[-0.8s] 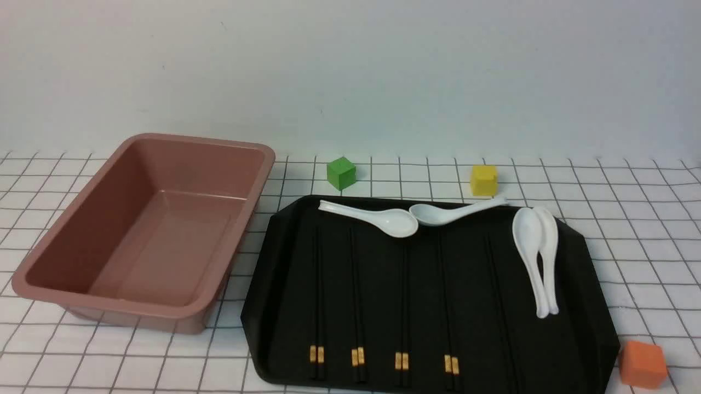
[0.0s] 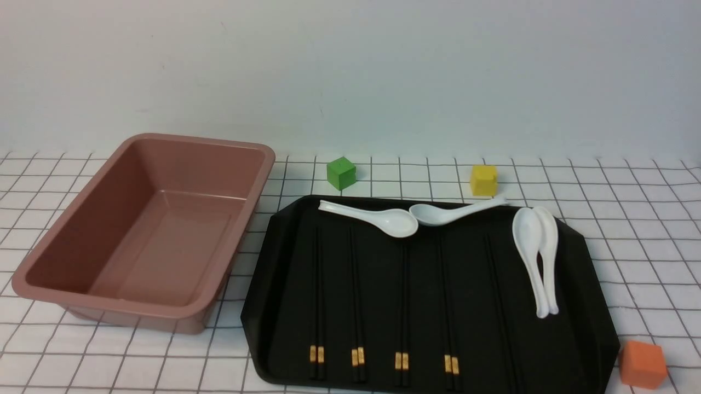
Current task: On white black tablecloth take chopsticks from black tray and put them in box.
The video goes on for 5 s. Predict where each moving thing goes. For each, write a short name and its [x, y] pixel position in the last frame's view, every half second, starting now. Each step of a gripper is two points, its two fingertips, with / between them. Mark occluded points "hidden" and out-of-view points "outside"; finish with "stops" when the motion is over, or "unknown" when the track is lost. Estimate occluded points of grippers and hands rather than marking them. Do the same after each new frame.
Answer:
pair of black chopsticks with gold bands: [318, 303] [318, 303] [318, 303] [318, 303] [318, 303] [318, 303] [319, 303] [322, 303] [325, 262] [181, 195] [150, 237]
robot's left gripper: outside outside outside [12, 341]/[9, 336] outside [301, 358]/[301, 358] [310, 330]/[335, 327] [317, 331]/[329, 330] [320, 310]/[330, 309] [176, 203]/[189, 200] [127, 249]/[143, 246]

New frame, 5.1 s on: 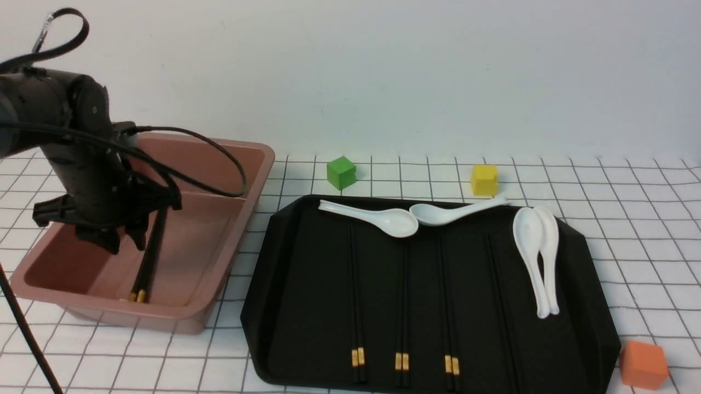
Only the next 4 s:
robot's left gripper: [119, 247]/[142, 244] [66, 219]/[66, 219] [55, 312]/[55, 312] [49, 309]/[49, 309] [28, 329]/[28, 329] outside outside outside outside

